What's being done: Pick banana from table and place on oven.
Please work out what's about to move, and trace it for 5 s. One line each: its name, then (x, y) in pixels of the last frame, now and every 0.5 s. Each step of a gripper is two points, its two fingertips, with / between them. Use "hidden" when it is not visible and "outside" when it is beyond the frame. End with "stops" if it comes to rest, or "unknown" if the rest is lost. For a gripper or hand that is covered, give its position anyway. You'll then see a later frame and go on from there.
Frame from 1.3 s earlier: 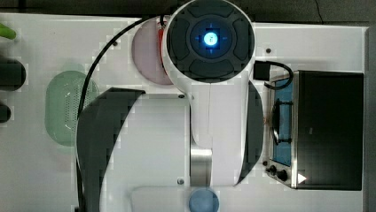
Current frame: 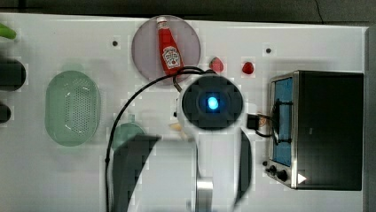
peeled yellow banana: (187, 128) (187, 128) (187, 128) (187, 128) hidden hidden hidden (242, 108) hidden hidden hidden
gripper: (212, 139)/(190, 112) (205, 143)/(188, 122) (202, 130)/(186, 110) (198, 144)/(183, 126) (194, 135)/(188, 126) (193, 131)/(188, 124) (197, 126)/(189, 116) (223, 114)/(213, 101) (310, 127)/(303, 117) (346, 146)/(337, 137) (355, 142)/(336, 127)

